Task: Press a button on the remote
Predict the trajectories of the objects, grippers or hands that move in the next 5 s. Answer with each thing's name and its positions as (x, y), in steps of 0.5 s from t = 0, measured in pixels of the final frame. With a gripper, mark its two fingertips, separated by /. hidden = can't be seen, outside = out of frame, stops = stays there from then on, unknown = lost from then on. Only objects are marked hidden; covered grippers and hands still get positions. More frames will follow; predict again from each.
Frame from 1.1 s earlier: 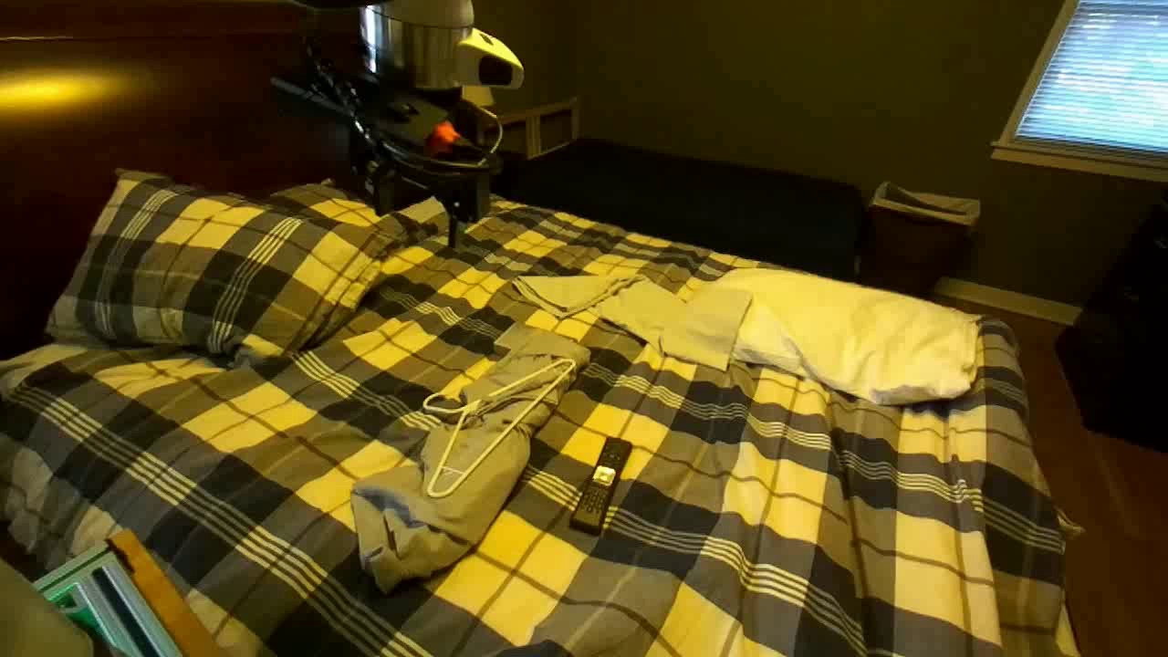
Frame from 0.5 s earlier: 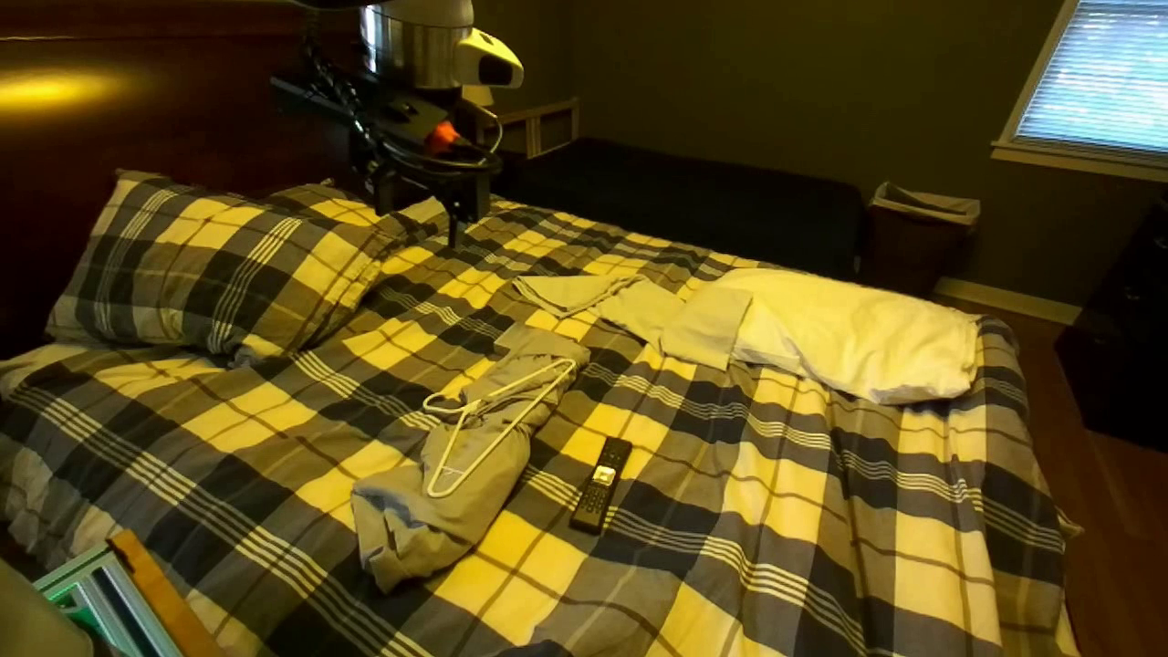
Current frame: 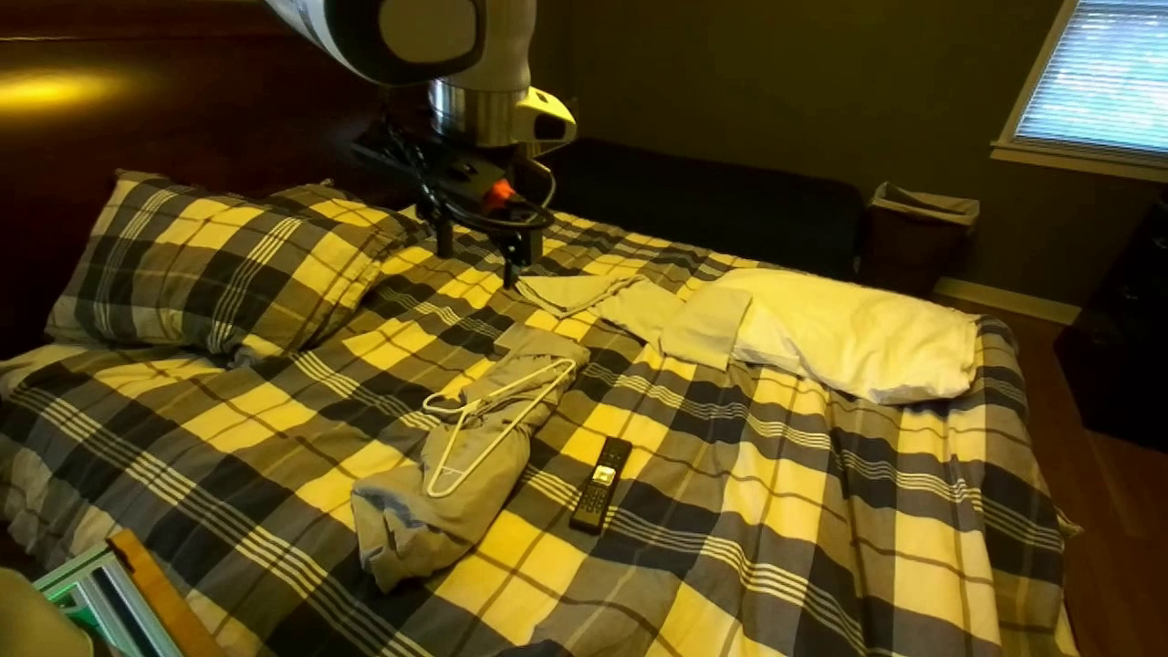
gripper: (512, 287)/(452, 261) (595, 359)/(546, 338) (608, 405)/(591, 398) (604, 408)/(603, 408) (603, 406)/(602, 406) (608, 422)/(608, 422) (625, 437)/(624, 436) (619, 444)/(619, 444) stops

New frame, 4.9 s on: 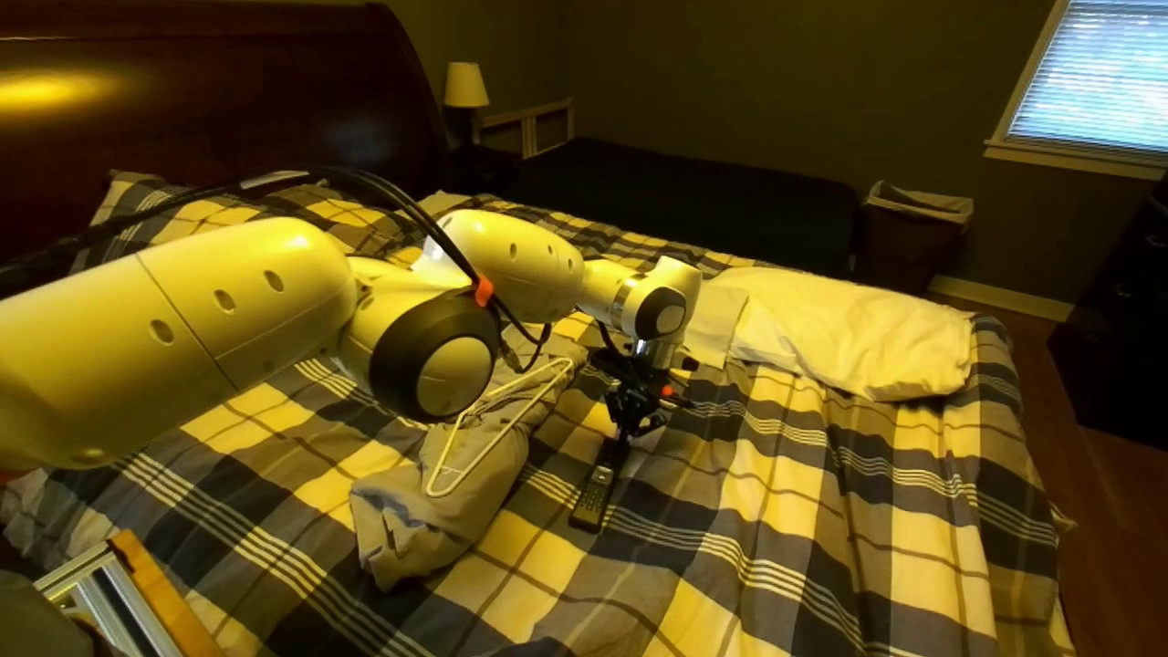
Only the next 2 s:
gripper: (622, 449)/(622, 448) (623, 452)/(623, 452) (628, 438)/(628, 438) (636, 373)/(631, 371) (627, 344)/(596, 339)

